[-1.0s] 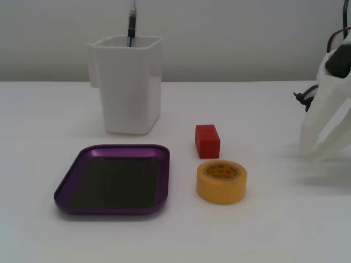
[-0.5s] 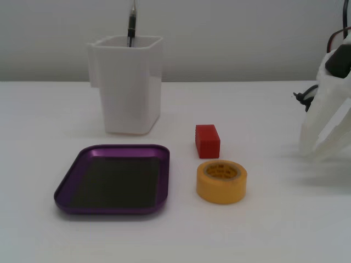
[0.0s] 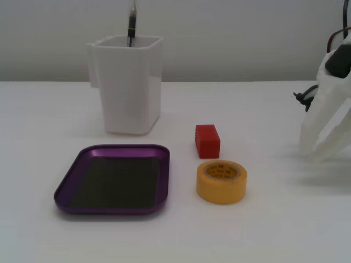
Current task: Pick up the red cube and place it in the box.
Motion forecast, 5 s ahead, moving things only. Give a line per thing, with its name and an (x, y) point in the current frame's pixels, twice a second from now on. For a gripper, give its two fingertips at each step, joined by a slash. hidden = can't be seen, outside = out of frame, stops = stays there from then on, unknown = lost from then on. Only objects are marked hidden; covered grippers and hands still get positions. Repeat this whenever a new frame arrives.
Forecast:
red block: (207, 141) (207, 141) (207, 141) (207, 141) (207, 141) (207, 141) (210, 141) (212, 141) (216, 142) (212, 141) (196, 138)
gripper: (313, 180)/(312, 180) (313, 180)/(312, 180) (314, 181)/(313, 181) (287, 142)/(286, 141) (274, 117)/(264, 109) (253, 115)/(228, 111) (227, 129)/(202, 127) (231, 141)/(207, 141) (221, 143)/(198, 141) (225, 146)/(218, 146) (216, 96)/(209, 93)

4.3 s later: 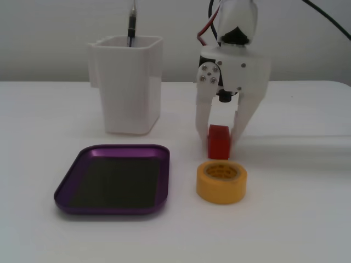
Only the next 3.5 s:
red block: (219, 142) (202, 139) (186, 136) (169, 134) (147, 149) (133, 158) (128, 161) (128, 161)
gripper: (222, 146)/(214, 146) (213, 118)/(207, 117) (209, 97)/(202, 94) (169, 147)/(161, 144) (135, 155)/(129, 152) (140, 164)/(134, 161) (137, 146)/(116, 138) (167, 29)/(141, 12)

